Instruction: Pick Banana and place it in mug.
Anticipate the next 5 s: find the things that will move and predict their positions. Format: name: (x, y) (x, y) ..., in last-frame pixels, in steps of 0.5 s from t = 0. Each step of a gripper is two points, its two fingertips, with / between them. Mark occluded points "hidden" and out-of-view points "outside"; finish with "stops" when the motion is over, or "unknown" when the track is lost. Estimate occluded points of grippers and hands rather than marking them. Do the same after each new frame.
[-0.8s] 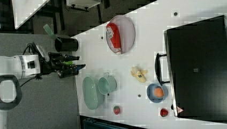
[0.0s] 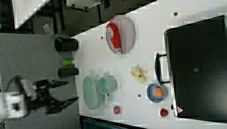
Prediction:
peeled yellow toy banana: (139, 74) (139, 74) (139, 74) (139, 74) (139, 74) (138, 74) (136, 74) (125, 77) (107, 81) (89, 86) (94, 87)
robot gripper: (68, 83)/(79, 98) (101, 78)/(111, 89) (120, 74)/(130, 81) (129, 71)/(139, 76) (133, 71)/(142, 75) (134, 72)/(141, 75) (135, 73)/(139, 74) (125, 76)/(128, 77) (107, 79)/(109, 80) (89, 83)/(91, 84) (95, 85)/(97, 87)

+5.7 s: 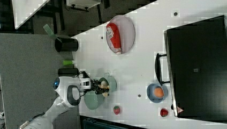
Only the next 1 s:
robot gripper: (107, 88)/(109, 90) (91, 80)/(96, 87) (81, 74)/(88, 84)

